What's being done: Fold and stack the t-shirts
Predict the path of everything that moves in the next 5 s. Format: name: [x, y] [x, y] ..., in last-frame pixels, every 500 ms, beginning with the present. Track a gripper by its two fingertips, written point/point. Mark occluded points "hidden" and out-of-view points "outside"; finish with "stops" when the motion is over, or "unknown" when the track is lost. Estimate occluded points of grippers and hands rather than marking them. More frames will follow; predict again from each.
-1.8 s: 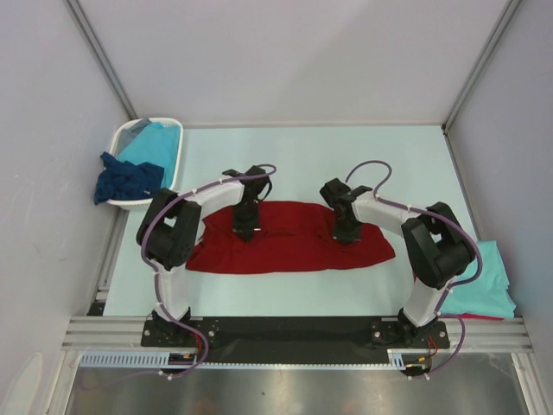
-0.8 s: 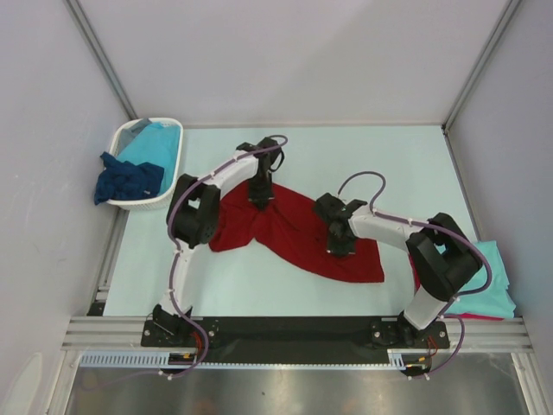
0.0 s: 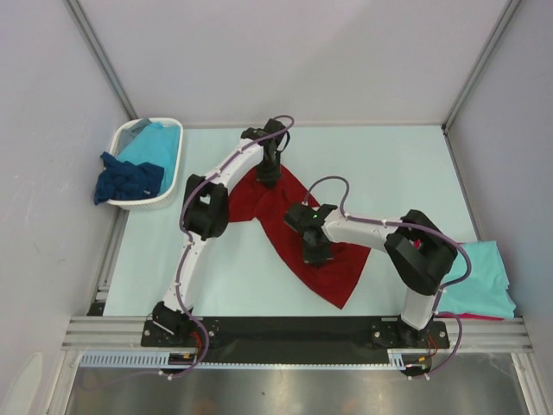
red t-shirt: [295, 232] [291, 230] [289, 228] [289, 228] [289, 228] [289, 228] [289, 228] [289, 228] [290, 227] [295, 222] [305, 216]
robot's left gripper: [271, 188]/[271, 188] [280, 184]/[280, 184] [291, 184]/[291, 184] [264, 150]/[280, 151] [238, 183]/[253, 182] [242, 197]/[255, 196] [243, 200]/[255, 200] [241, 202]/[251, 201] [247, 203]/[252, 203] [254, 188]/[259, 188] [254, 169]/[259, 168]
robot's right gripper: [315, 266]/[315, 266] [278, 266]/[278, 266] [267, 268]/[267, 268] [278, 239]/[296, 238] [291, 181]/[307, 183] [304, 165]/[317, 167] [304, 171]/[316, 174] [308, 174]/[308, 174] [310, 174]/[310, 174] [324, 171]/[324, 171] [347, 169]/[347, 169]

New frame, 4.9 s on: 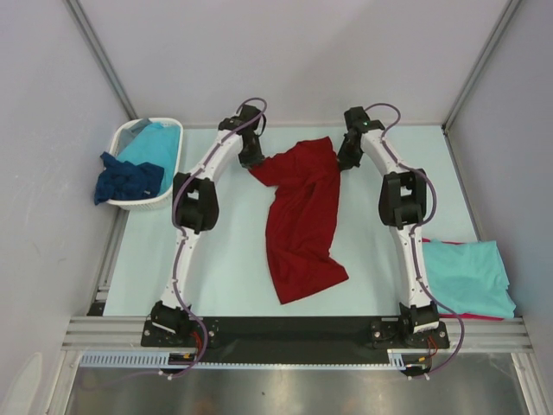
red t-shirt: [303, 217] [311, 212] [315, 209] [315, 209] [315, 209] [315, 209] [314, 212] [310, 217] [308, 221] stops
robot's left gripper: [254, 169]/[259, 168] [254, 174]/[259, 172] [252, 162]/[262, 160] [259, 235]/[275, 236] [266, 251]/[281, 254] [271, 272]/[284, 276] [285, 279]/[285, 279] [270, 291]/[270, 291] [271, 249]/[288, 254] [275, 180]/[286, 180] [278, 158]/[288, 157]
robot's right gripper: [342, 170]/[342, 170] [359, 165]/[359, 165] [341, 152]/[361, 160] [344, 231]/[348, 231] [332, 256]/[345, 258] [335, 276]/[348, 277] [336, 278]/[337, 278] [330, 289]/[330, 289] [310, 243]/[335, 245] [343, 185]/[348, 186] [337, 166]/[340, 166]

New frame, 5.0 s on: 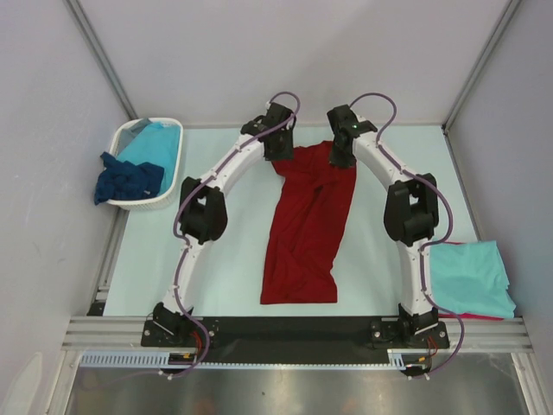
robot's left gripper: [279, 160]/[289, 159] [276, 168]/[287, 167] [284, 170]/[287, 170] [275, 168]/[275, 168] [267, 166]/[267, 166] [249, 163]/[259, 161] [261, 159]/[272, 158] [270, 216]/[271, 216] [266, 223]/[269, 223] [253, 222]/[258, 223] [238, 237]/[242, 237]
robot's right gripper: [337, 167]/[340, 168] [339, 169]/[341, 170] [339, 173]/[341, 174] [341, 176]/[344, 177] [343, 175]/[345, 176] [343, 174]/[346, 175] [320, 195]/[325, 196] [328, 215]/[328, 215] [319, 215]/[328, 217] [298, 220]/[313, 220] [281, 247]/[295, 245]

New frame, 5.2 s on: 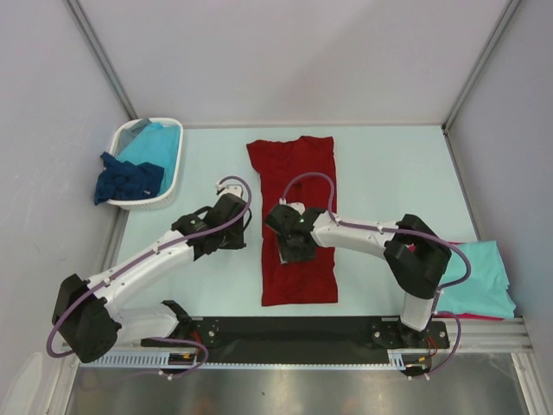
robot's left gripper: [236, 240]/[241, 240] [236, 241]/[241, 241] [238, 241]/[242, 241] [246, 245]/[250, 246] [260, 254]/[264, 254] [268, 251]/[272, 252] stops
robot's right gripper: [288, 261]/[301, 260] [292, 267]/[297, 266] [291, 269]/[302, 268] [289, 207]/[299, 208] [285, 201]/[293, 201] [292, 198]/[300, 198] [293, 201]/[295, 201] [298, 205]/[298, 205] [305, 197]/[305, 197] [300, 198]/[317, 198] [306, 248]/[321, 247]

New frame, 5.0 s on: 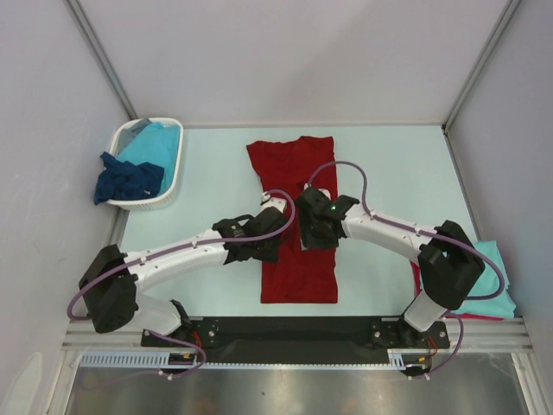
red t-shirt: [297, 218] [297, 218] [297, 218] [297, 218] [297, 218] [297, 217] [297, 214] [297, 210] [296, 205] stops
robot's left gripper: [272, 253]/[276, 254] [277, 258]/[281, 259] [279, 270]/[285, 273] [270, 244]/[273, 245] [282, 229]/[282, 229] [285, 220]/[285, 220] [289, 212]/[289, 212] [284, 197]/[284, 197] [273, 184]/[276, 184] [272, 248]/[273, 249] [267, 260]/[268, 261]
robot's right gripper: [306, 248]/[321, 247] [309, 253]/[324, 253] [312, 224]/[325, 225] [317, 220]/[323, 221] [320, 216]/[322, 217] [320, 214]/[320, 214] [319, 207]/[319, 207] [315, 191]/[315, 191] [313, 190]/[328, 194] [318, 246]/[331, 246] [315, 260]/[324, 260]

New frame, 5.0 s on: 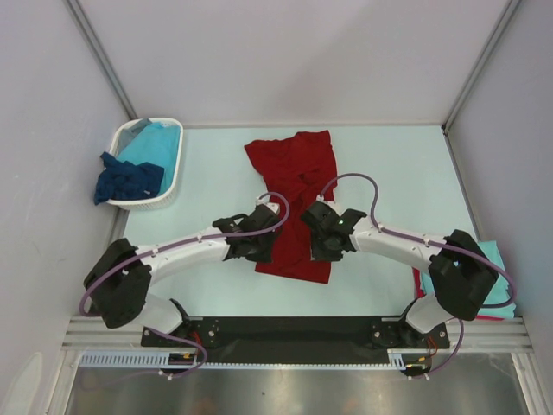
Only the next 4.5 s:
robot's left gripper: [267, 258]/[268, 258] [267, 267]/[270, 267] [255, 266]/[264, 268] [251, 272]/[260, 273] [251, 265]/[260, 267] [251, 257]/[260, 258] [253, 251]/[262, 252] [252, 256]/[260, 256] [256, 262]/[263, 262] [261, 263]/[265, 263]
robot's right gripper: [315, 259]/[324, 259] [315, 266]/[327, 266] [325, 274]/[338, 275] [323, 277]/[336, 278] [320, 278]/[333, 279] [320, 278]/[333, 278] [319, 275]/[332, 276] [319, 274]/[332, 275] [319, 274]/[332, 275] [321, 274]/[326, 275]

